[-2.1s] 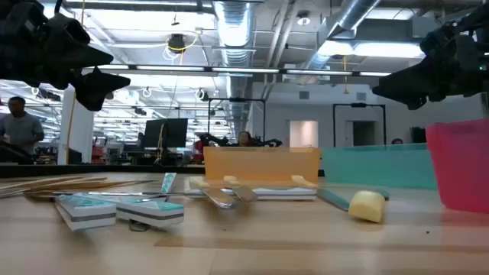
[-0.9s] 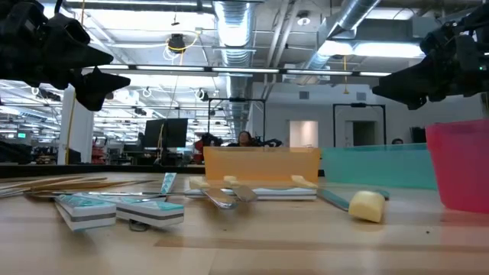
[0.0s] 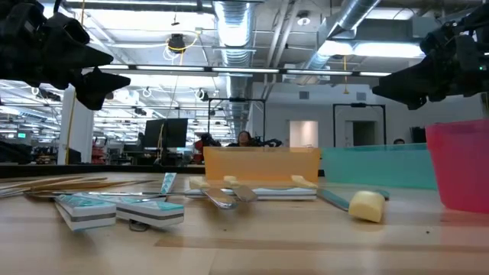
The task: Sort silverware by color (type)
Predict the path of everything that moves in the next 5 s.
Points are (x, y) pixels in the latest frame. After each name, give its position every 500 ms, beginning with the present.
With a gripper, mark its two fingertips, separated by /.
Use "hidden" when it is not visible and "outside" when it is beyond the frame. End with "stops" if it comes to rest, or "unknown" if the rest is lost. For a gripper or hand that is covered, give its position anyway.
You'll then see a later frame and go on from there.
robot's left gripper: (129, 82)/(115, 65) (133, 83)/(123, 66) (133, 83)/(124, 66) (135, 81)/(127, 63) (135, 27)/(126, 2) (136, 11)/outside (126, 43)/(125, 22) (124, 64)/(128, 47) (129, 76)/(134, 62) (131, 78)/(137, 65) (145, 62)/(150, 46)
robot's right gripper: (379, 86)/(373, 94) (380, 81)/(374, 93) (379, 79)/(374, 94) (377, 79)/(373, 95) outside/(382, 18) outside/(337, 6) (288, 36)/(296, 53) (300, 104)/(321, 115) (309, 145)/(335, 150) (301, 163)/(328, 168) (271, 132)/(294, 140)

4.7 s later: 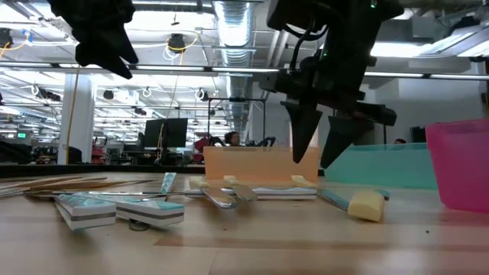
robot's left gripper: (132, 77)/(138, 66) (154, 48)/(157, 28) (163, 36)/(165, 18) (169, 38)/(169, 25) (142, 57)/(140, 39) (124, 51)/(123, 28) (91, 120)/(99, 106) (109, 151)/(120, 148) (112, 171)/(126, 177) (106, 185)/(117, 187) (115, 184)/(115, 185)
robot's right gripper: (294, 158)/(320, 163) (247, 90)/(268, 100) outside (249, 11)/(257, 17) (290, 32)/(307, 36) (303, 80)/(325, 82) (308, 79)/(330, 81) (309, 78)/(332, 80) (311, 76)/(334, 79) (315, 73)/(338, 76) (311, 72)/(335, 75)

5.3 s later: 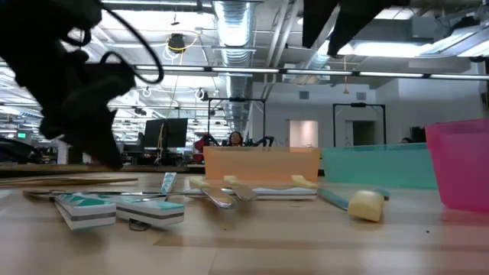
wooden utensil: (90, 168) (130, 97) (163, 87) (197, 77) (238, 84) (248, 114) (241, 141) (253, 144) (248, 160) hidden hidden
robot's left gripper: (124, 163)/(124, 163) (162, 92)/(162, 92) (198, 78)/(198, 78) (216, 69)/(216, 69) (258, 72)/(258, 72) (275, 118)/(275, 118) (254, 135)/(254, 135) (260, 141)/(260, 141) (257, 159)/(257, 159) (256, 160)/(257, 160) (260, 154)/(264, 157)
robot's right gripper: (307, 50)/(331, 56) outside/(337, 6) outside outside outside outside stops

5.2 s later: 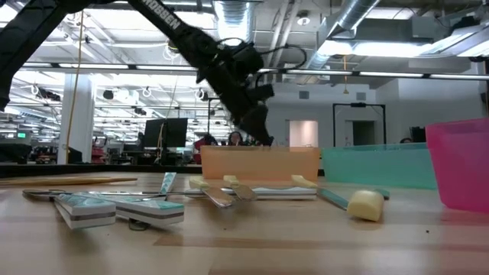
robot's left gripper: (267, 140)/(270, 142) (259, 54)/(263, 50) outside (116, 14)/outside (88, 91)/(87, 85) (115, 83)/(112, 74) (175, 58)/(169, 45) (167, 83)/(145, 72) (174, 132)/(145, 130) (190, 141)/(160, 143) (174, 166)/(145, 171)

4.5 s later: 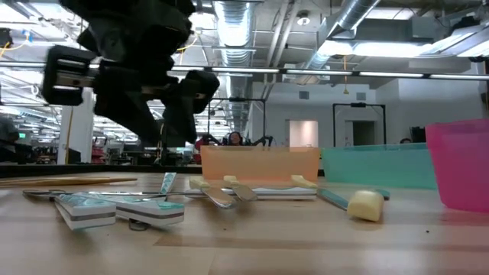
teal-and-white handled utensil: (164, 192) (164, 192) (168, 193) (191, 194) (194, 175) (180, 150) hidden hidden hidden hidden hidden
cream-handled spoon: (212, 193) (212, 193) (213, 193) (218, 191) (236, 178) (252, 164) (241, 172) (237, 176) stops
cream-handled fork: (240, 189) (240, 189) (241, 189) (252, 189) (261, 186) (265, 183) (274, 183) stops
teal-and-white handled knife: (202, 194) (202, 194) (203, 194) (231, 194) (247, 192) stops
cream-handled knife: (321, 192) (321, 192) (321, 192) (338, 192) (350, 192) stops
cream-handled knife: (369, 204) (369, 204) (369, 204) (408, 205) (436, 205) (439, 205) stops
robot's left gripper: (190, 141)/(160, 143) (174, 166)/(145, 171) (178, 183)/(148, 189) (163, 206)/(160, 207) (161, 179)/(159, 179) (157, 131)/(157, 131) outside outside outside outside outside

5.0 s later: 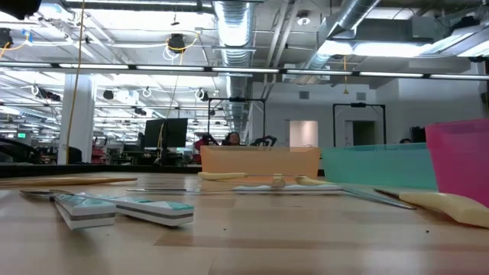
teal-and-white handled utensil: hidden hidden hidden hidden hidden hidden (377, 66) (387, 113) (395, 142) (397, 151) (396, 150)
robot's left gripper: outside outside outside outside outside (190, 16)/outside (187, 14)/outside stops
robot's right gripper: outside outside outside outside outside (306, 16)/(307, 17) (375, 88)/(376, 87) (383, 126)/(384, 126) (385, 152)/(386, 151) (403, 167)/(403, 167) (403, 168)/(404, 168)

